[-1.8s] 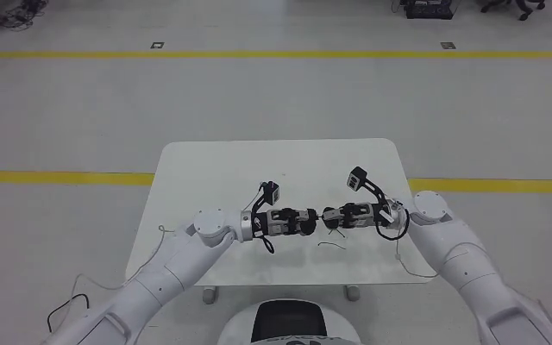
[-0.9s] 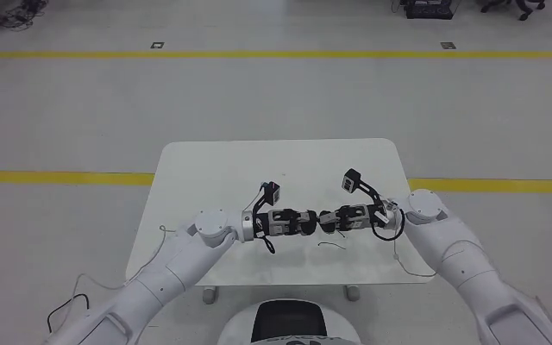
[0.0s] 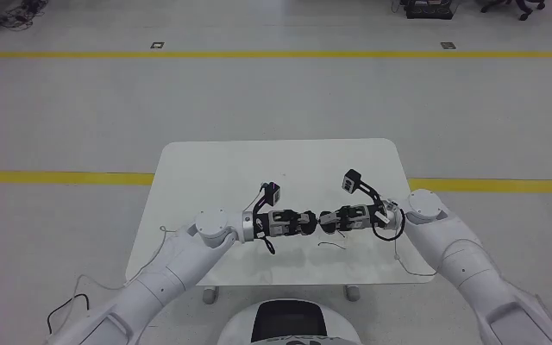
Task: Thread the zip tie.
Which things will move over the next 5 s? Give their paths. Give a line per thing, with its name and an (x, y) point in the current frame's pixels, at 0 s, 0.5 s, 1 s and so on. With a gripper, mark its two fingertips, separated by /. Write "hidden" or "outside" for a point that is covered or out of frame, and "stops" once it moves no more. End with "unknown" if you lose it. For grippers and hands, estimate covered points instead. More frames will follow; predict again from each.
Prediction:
black zip tie: (317, 221) (317, 222) (317, 222) (312, 219) (302, 213) (287, 204) stops
robot's left gripper: (316, 220)/(316, 219) (316, 221)/(316, 220) (316, 220)/(316, 220) (310, 217)/(310, 216) (305, 213)/(305, 213) (287, 201)/(287, 201) stops
robot's right gripper: (318, 221)/(318, 221) (318, 221)/(318, 222) (317, 222)/(317, 222) (330, 204)/(328, 222) (330, 206)/(331, 223) (332, 243)/(351, 230) (333, 254)/(355, 230) (333, 268)/(353, 234) (334, 280)/(347, 239) (332, 281)/(344, 240) (328, 282)/(339, 241)

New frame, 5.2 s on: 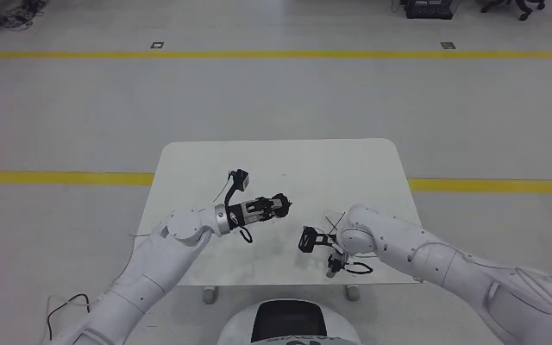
black zip tie: (287, 204) (287, 204) (287, 204) (287, 204) (287, 204) (287, 204) (287, 204) (287, 204) (297, 212) (301, 212) (304, 210)
black zip tie: (332, 244) (332, 244) (332, 244) (332, 244) (330, 245) (326, 244) (326, 241) (329, 237) (329, 226) (332, 221) (334, 220)
robot's left gripper: (288, 202)/(288, 202) (288, 202)/(288, 202) (288, 202)/(288, 202) (288, 202)/(288, 202) (288, 202)/(288, 202) (288, 202)/(288, 202) (288, 202)/(288, 202) (288, 202)/(288, 202) (296, 210)/(296, 210) (304, 208)/(304, 208) (304, 208)/(304, 208)
robot's right gripper: (328, 279)/(338, 239) (328, 265)/(335, 241) (328, 256)/(334, 238) (328, 253)/(333, 241) (331, 247)/(331, 247) (328, 249)/(328, 249) (325, 242)/(325, 241) (329, 237)/(330, 237) (328, 226)/(328, 226) (333, 220)/(333, 220) (333, 220)/(333, 220)

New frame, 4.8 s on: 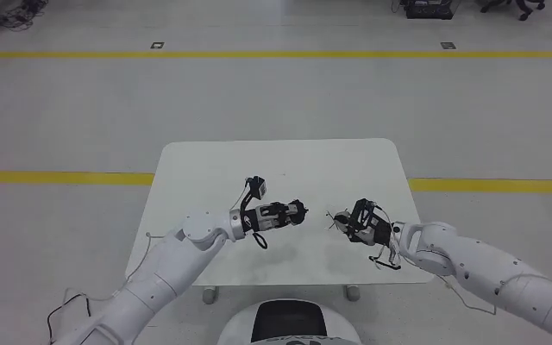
black zip tie: (304, 210) (304, 210) (304, 210) (304, 210) (305, 213) (310, 218) (315, 220) stops
black zip tie: (334, 220) (335, 219) (339, 213) (342, 213) (341, 213) (337, 211) (333, 209) (331, 208) (328, 210) stops
robot's left gripper: (304, 208)/(304, 208) (304, 208)/(304, 208) (304, 208)/(304, 208) (304, 208)/(304, 208) (304, 208)/(304, 208) (311, 218)/(311, 217) (315, 218)/(315, 218) stops
robot's right gripper: (333, 220)/(333, 220) (331, 219)/(331, 218) (339, 210)/(340, 209) (342, 210)/(343, 210) (342, 210)/(343, 210) (338, 205)/(338, 204) (333, 207)/(334, 207) (331, 207)/(331, 206) (329, 208)/(329, 208) stops

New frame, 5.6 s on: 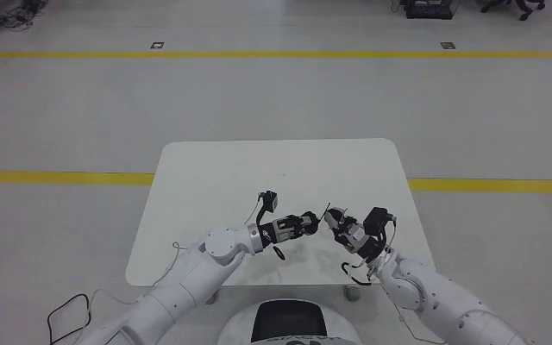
black zip tie: (316, 221) (316, 221) (315, 221) (313, 219) (311, 218) (310, 217) (310, 217) (310, 217) (308, 216) (298, 216) (292, 216)
black zip tie: (324, 213) (323, 214) (321, 214) (319, 213) (317, 212) (316, 211) (316, 211) (314, 211) (312, 210) (302, 209) (296, 209)
robot's left gripper: (317, 219)/(317, 219) (317, 219)/(317, 219) (317, 219)/(317, 219) (311, 215)/(311, 214) (311, 215)/(311, 215) (311, 215)/(311, 215) (311, 215)/(311, 215) (311, 215)/(311, 215) (308, 214)/(308, 214) (297, 213)/(297, 213) (292, 214)/(292, 214)
robot's right gripper: (324, 211)/(324, 211) (322, 214)/(322, 213) (321, 214)/(324, 211) (322, 231)/(347, 203) (322, 232)/(348, 203) (322, 232)/(348, 203) (322, 232)/(348, 203) (322, 232)/(348, 203) (315, 233)/(339, 208) (314, 222)/(331, 212) (318, 216)/(327, 219)

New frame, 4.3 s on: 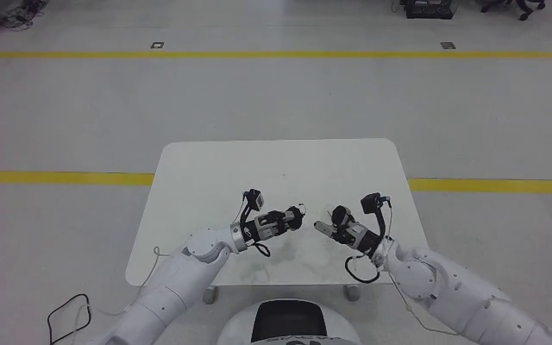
black zip tie: (300, 216) (294, 216) (292, 218) (296, 216) (303, 216) (308, 216) (310, 211) (315, 212) (317, 214) stops
robot's left gripper: (301, 213)/(301, 213) (294, 214)/(294, 214) (292, 215)/(292, 215) (295, 215)/(295, 215) (304, 215)/(304, 215) (309, 216)/(309, 215) (309, 208)/(309, 208) (315, 209)/(315, 209) (316, 211)/(316, 211) stops
robot's right gripper: (315, 225)/(335, 211) (314, 220)/(327, 217) (334, 214)/(332, 224) (347, 219)/(335, 233) (351, 214)/(329, 239) (350, 208)/(324, 237) (354, 198)/(319, 232) (355, 198)/(317, 232) (358, 194)/(317, 229) (339, 204)/(318, 222) (331, 211)/(323, 217)

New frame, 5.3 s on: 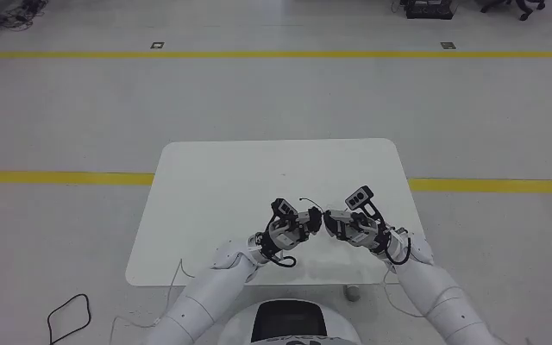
black zip tie: (314, 203) (313, 206) (313, 206) (314, 207) (319, 210) (322, 213) (323, 214) (324, 213) stops
robot's right gripper: (330, 211)/(323, 217) (327, 213)/(326, 214) (327, 213)/(325, 215) (326, 214)/(326, 214) (327, 213)/(327, 214) (327, 212)/(327, 213) (329, 212)/(328, 213) (329, 211)/(328, 212) (332, 208)/(332, 209) stops

